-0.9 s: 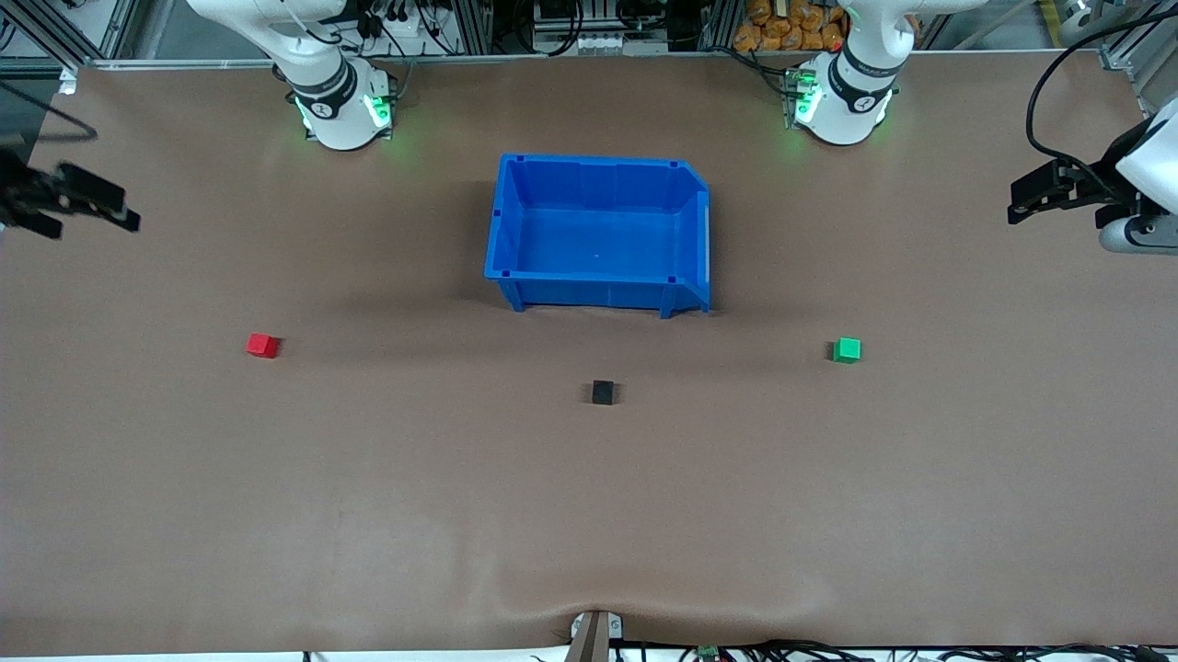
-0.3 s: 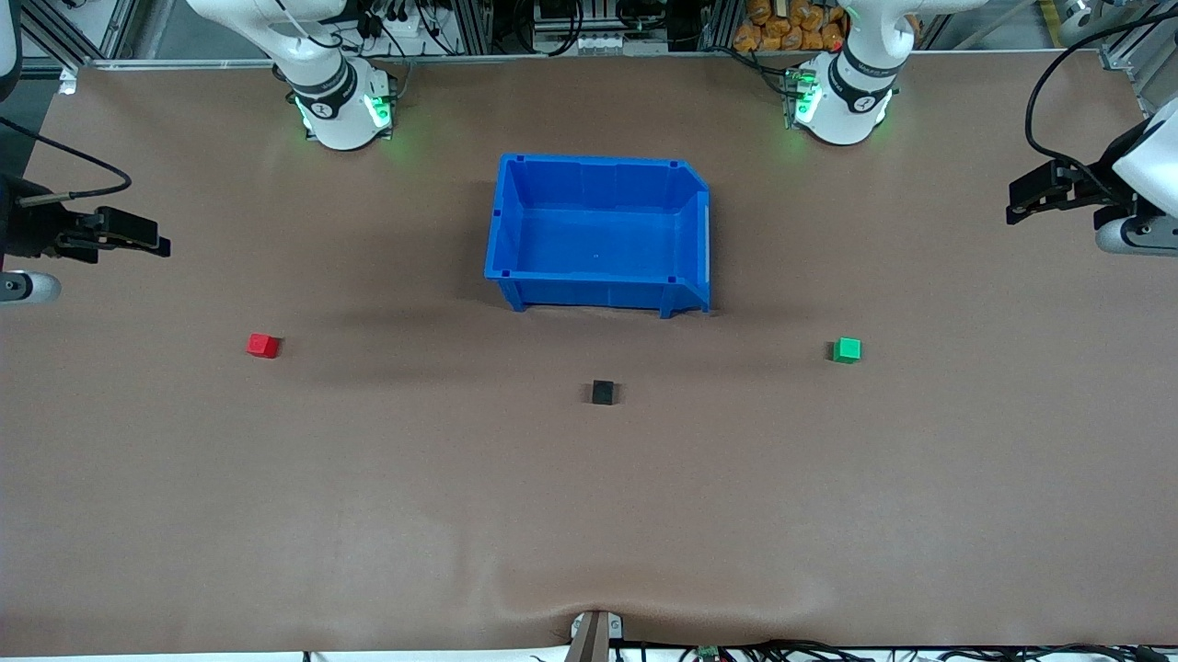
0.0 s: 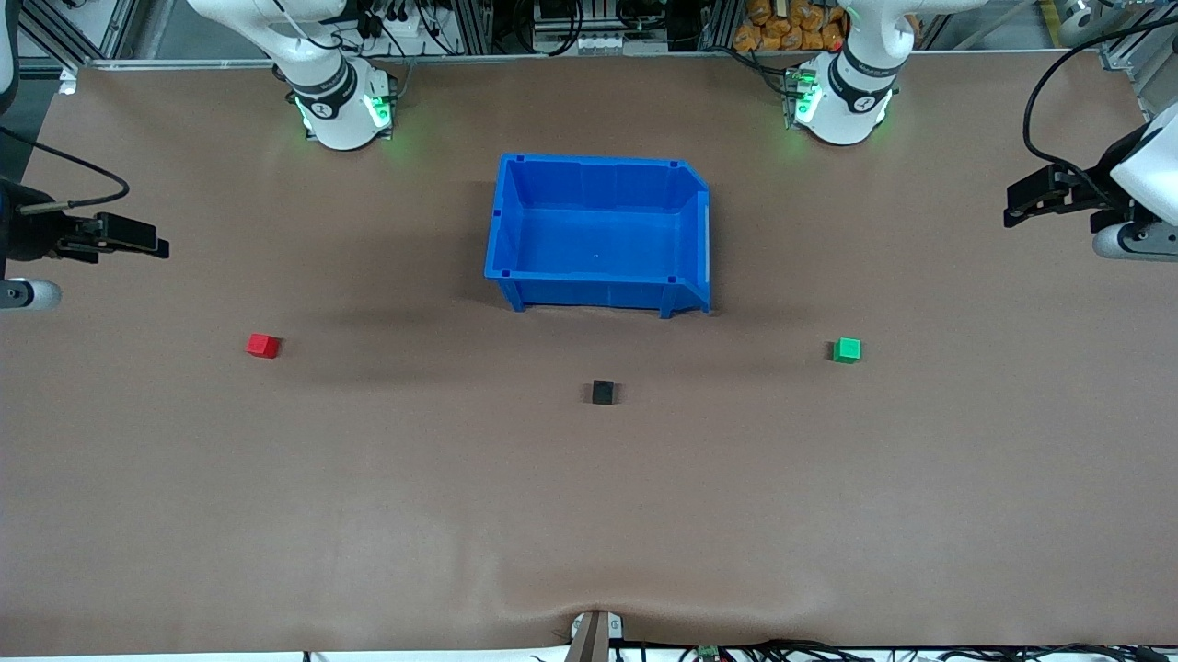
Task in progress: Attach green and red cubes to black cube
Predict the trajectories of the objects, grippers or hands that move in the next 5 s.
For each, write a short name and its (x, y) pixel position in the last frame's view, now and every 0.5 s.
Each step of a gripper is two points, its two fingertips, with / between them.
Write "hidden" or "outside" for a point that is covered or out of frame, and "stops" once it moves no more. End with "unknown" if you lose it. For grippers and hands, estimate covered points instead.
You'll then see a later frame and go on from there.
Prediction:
red cube: (263, 346) (263, 346) (263, 346) (263, 346) (263, 346) (262, 342) (339, 347) (442, 384) (504, 388) (543, 391) (567, 389)
green cube: (847, 349) (847, 349) (847, 349) (847, 349) (847, 349) (847, 349) (843, 351) (841, 351) (859, 364) (871, 379) (866, 392)
robot's left gripper: (1012, 227)/(1094, 231) (1001, 240)/(1078, 244) (960, 301)/(1029, 306) (895, 338)/(953, 341) (853, 356)/(904, 358) (830, 353)/(876, 354) (826, 358)/(873, 362) (829, 362)/(855, 364) (845, 375)/(865, 374) (871, 392)/(890, 383) (872, 409)/(887, 394)
robot's right gripper: (101, 254)/(166, 249) (138, 281)/(194, 284) (179, 310)/(228, 323) (216, 335)/(262, 341) (246, 336)/(269, 338) (250, 336)/(269, 339) (336, 336)/(352, 350) (445, 373)/(451, 394) (516, 380)/(519, 400) (543, 382)/(543, 402) (569, 380)/(568, 401)

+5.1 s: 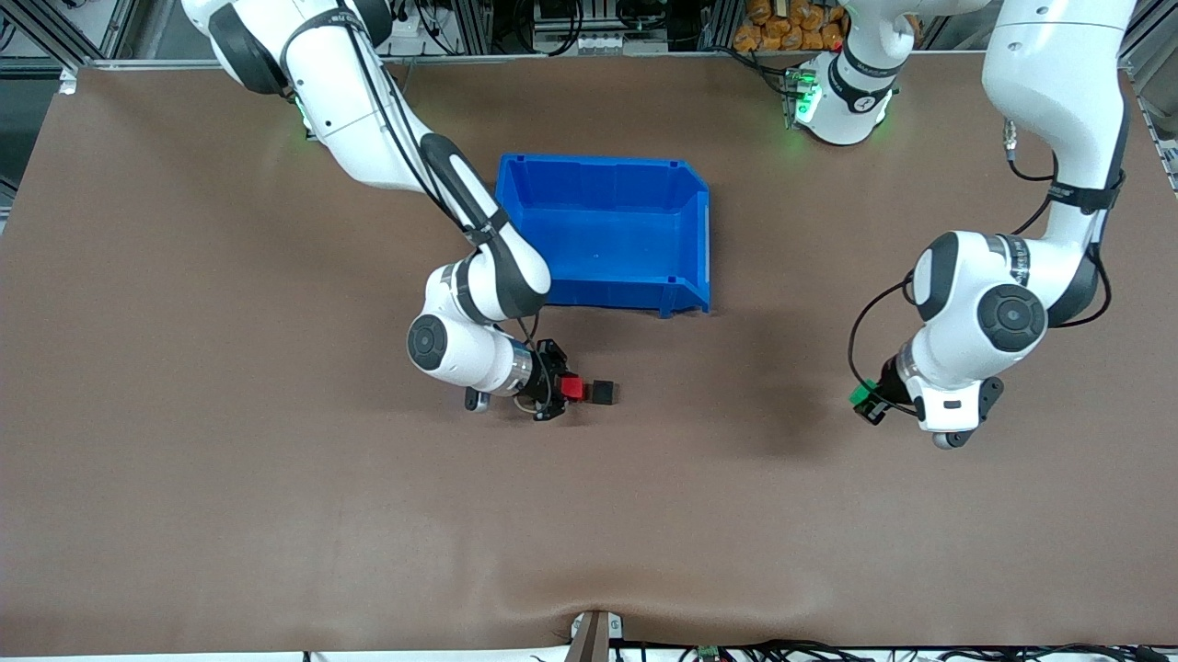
green cube: (863, 395) (774, 403) (718, 400) (667, 395) (631, 392) (620, 393) stops
robot's left gripper: (866, 411)/(879, 395) (777, 417)/(781, 397) (726, 400)/(725, 380) (669, 400)/(668, 379) (633, 395)/(632, 376) (627, 398)/(626, 379) (625, 403)/(624, 383) (630, 422)/(634, 379) (691, 446)/(703, 394) (836, 449)/(860, 394) (902, 361)/(944, 321)
robot's right gripper: (573, 378)/(572, 398) (580, 377)/(578, 397) (578, 376)/(573, 411) (543, 358)/(545, 408) (389, 379)/(413, 429) (282, 380)/(310, 434) (185, 326)/(222, 373) (63, 243)/(106, 282) (41, 210)/(101, 237) (51, 181)/(115, 199) (35, 176)/(101, 195)

